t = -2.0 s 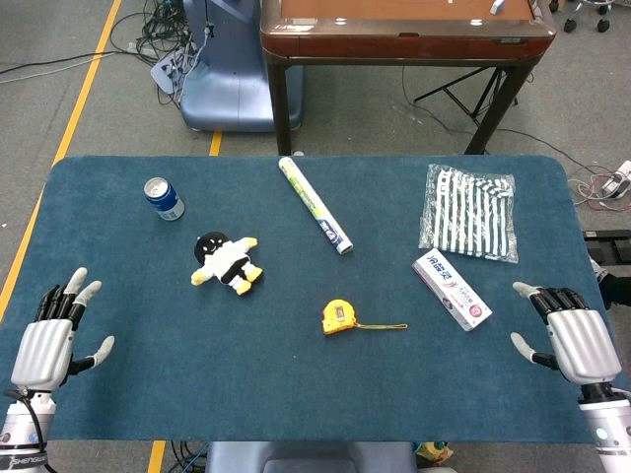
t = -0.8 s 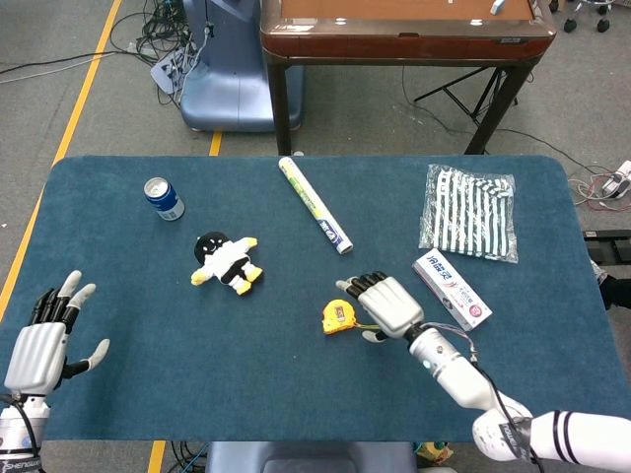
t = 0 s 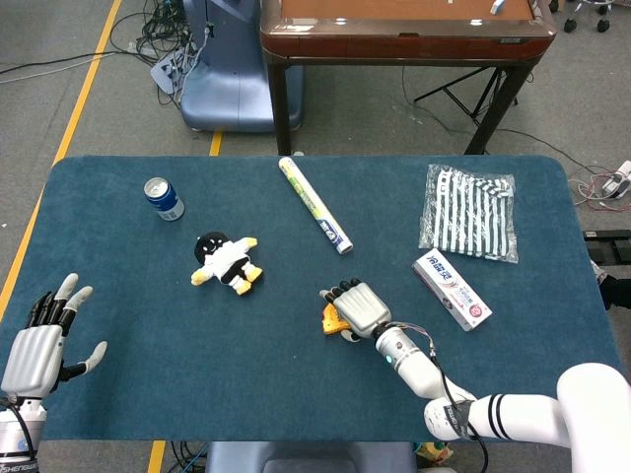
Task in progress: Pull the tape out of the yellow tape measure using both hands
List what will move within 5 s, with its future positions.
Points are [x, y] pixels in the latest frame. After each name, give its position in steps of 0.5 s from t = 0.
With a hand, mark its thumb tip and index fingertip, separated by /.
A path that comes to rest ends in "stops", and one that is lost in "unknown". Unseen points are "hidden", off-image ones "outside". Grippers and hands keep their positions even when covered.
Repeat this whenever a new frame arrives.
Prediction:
yellow tape measure: [339, 316] [339, 316] [336, 315] [318, 294] [285, 285] [265, 287] [251, 290] [246, 289] [245, 288] [241, 290] [237, 295]
left robot hand: [104, 343]/[91, 289] [106, 344]/[92, 289] [104, 344]/[91, 289] [132, 316]/[125, 263] [187, 306]/[183, 247] [213, 308]/[207, 247] [226, 308]/[218, 247] [229, 306]/[222, 247] [229, 311]/[222, 249] [234, 313]/[227, 251] [234, 313]/[228, 251]
right robot hand: [342, 332]/[320, 293] [341, 330]/[324, 297] [339, 330]/[323, 298] [322, 309]/[309, 273] [289, 303]/[278, 263] [268, 305]/[260, 265] [254, 309]/[247, 268] [248, 307]/[242, 267] [247, 305]/[242, 266] [244, 307]/[237, 268] [240, 312]/[233, 273]

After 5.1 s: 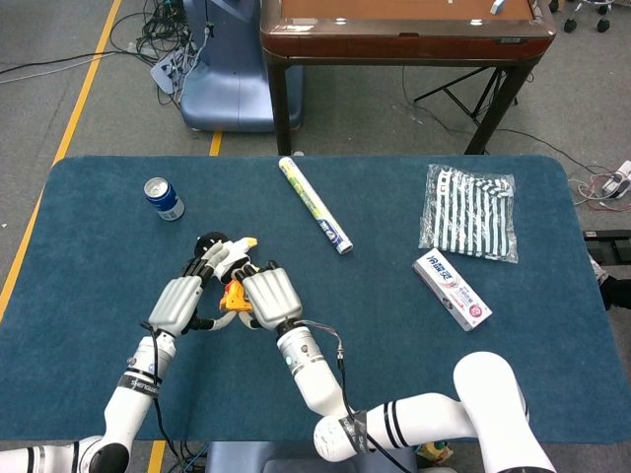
yellow tape measure: [237, 296] [239, 296] [243, 296] [245, 294] [246, 292] [247, 292] [248, 292] [254, 290] [269, 287] [306, 291] [348, 300]
left robot hand: [235, 312]/[228, 251] [230, 310]/[222, 250] [222, 306]/[213, 248] [215, 305]/[212, 273] [213, 303]/[211, 288] [212, 300]/[211, 295] [210, 298]/[211, 294] [203, 295]/[204, 291] [190, 290]/[191, 287] [168, 285]/[169, 282] [154, 287]/[155, 284]
right robot hand: [240, 313]/[233, 274] [243, 313]/[236, 273] [246, 313]/[238, 273] [247, 311]/[240, 271] [248, 310]/[241, 270] [249, 309]/[241, 269] [250, 309]/[242, 269] [256, 307]/[248, 267] [271, 305]/[263, 266] [309, 308]/[299, 271] [351, 316]/[340, 279]

